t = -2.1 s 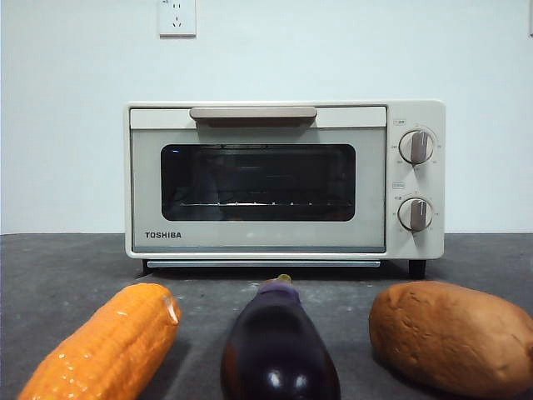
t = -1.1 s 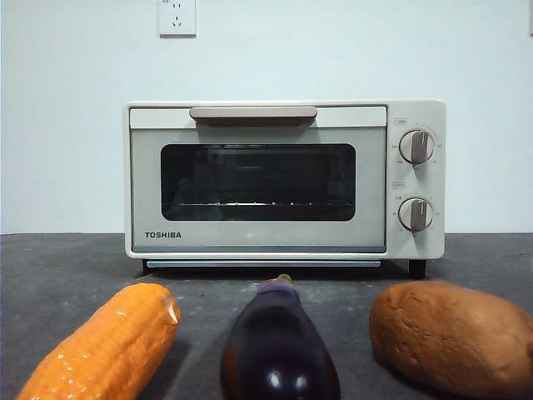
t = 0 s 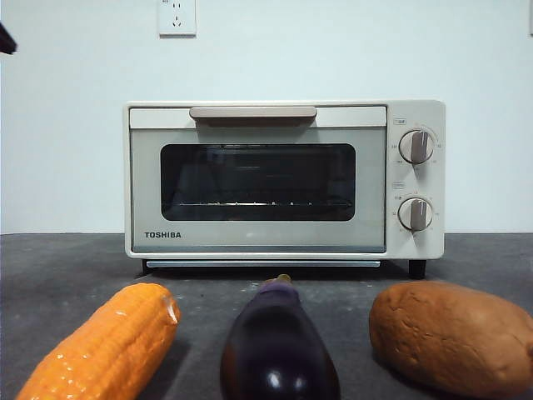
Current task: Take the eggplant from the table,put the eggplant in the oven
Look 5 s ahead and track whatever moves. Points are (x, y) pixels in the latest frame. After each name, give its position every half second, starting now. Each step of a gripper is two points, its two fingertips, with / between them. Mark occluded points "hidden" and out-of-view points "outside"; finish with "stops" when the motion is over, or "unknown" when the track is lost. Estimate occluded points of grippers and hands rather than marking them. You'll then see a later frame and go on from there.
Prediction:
purple eggplant: (280, 346) (280, 346) (280, 346) (280, 346) (280, 346) (346, 246) (468, 47) hidden hidden hidden hidden
oven door with glass window: (258, 179) (258, 179) (258, 179) (258, 179) (258, 179) (258, 179) (258, 179) (258, 179) (257, 181) (252, 267) (252, 268)
left gripper: (12, 53)/(17, 47) (52, 59)/(57, 52) (66, 56)/(71, 48) (72, 53)/(77, 45) (72, 54)/(77, 46) (87, 52)/(92, 44) (170, 51)/(175, 46) (242, 88)/(247, 83) (246, 115)/(252, 110) (225, 98)/(236, 95) (123, 49)/(131, 44)
right gripper: outside (440, 1)/(474, 45) (346, 66)/(417, 129) (238, 198)/(341, 227) (217, 349)/(322, 344) (272, 248)/(332, 237) (436, 77)/(446, 62) outside outside outside outside

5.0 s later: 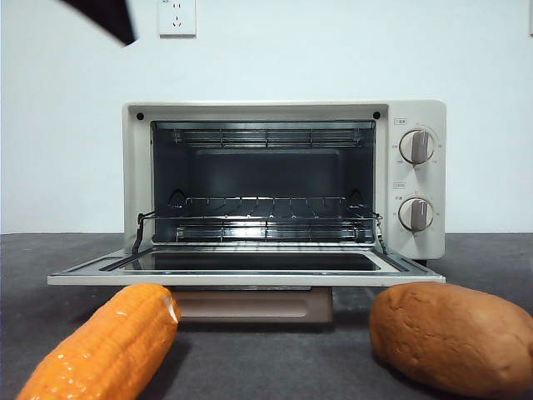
purple eggplant: hidden (345, 13) (294, 145) (282, 188) (285, 189) (284, 191) (284, 191) (284, 191) (284, 191) (285, 190) (288, 186)
oven door with glass window: (252, 268) (252, 268) (252, 268) (252, 268) (252, 268) (252, 268) (252, 268) (252, 268) (252, 268) (253, 266) (258, 251)
left gripper: (127, 45)/(135, 40) (30, 132)/(38, 126) (15, 132)/(22, 126) (13, 148)/(21, 141) (22, 180)/(30, 173) (22, 180)/(30, 173) (31, 210)/(38, 204) (50, 274)/(58, 267) (62, 301)/(71, 293) (70, 297)/(80, 288) (82, 279)/(91, 270)
right gripper: outside outside (249, 187)/(261, 171) (254, 206)/(265, 190) (252, 207)/(266, 188) (231, 200)/(249, 180) (230, 141)/(247, 124) (244, 68)/(262, 49) outside outside outside

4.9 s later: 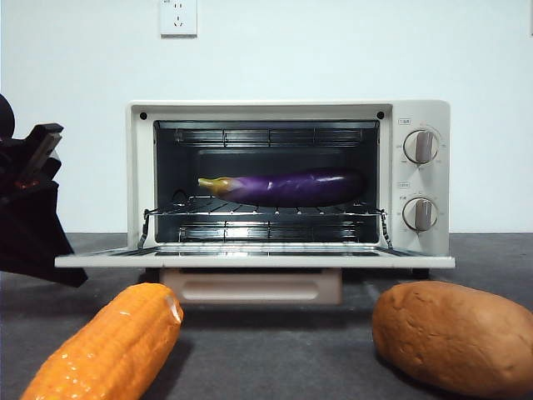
purple eggplant: (288, 188) (288, 180) (285, 178) (282, 184) stops
oven door with glass window: (257, 258) (261, 219) (261, 178) stops
left gripper: (78, 287)/(87, 278) (102, 237)/(110, 229) (134, 154)/(139, 148) (111, 122)/(116, 117) (72, 150)/(78, 143) (62, 164)/(69, 156) outside outside outside outside outside
right gripper: outside outside outside (449, 141)/(458, 145) (477, 157)/(482, 164) (492, 157)/(496, 164) (494, 157)/(499, 164) (494, 157)/(498, 164) (494, 157)/(498, 163) outside outside

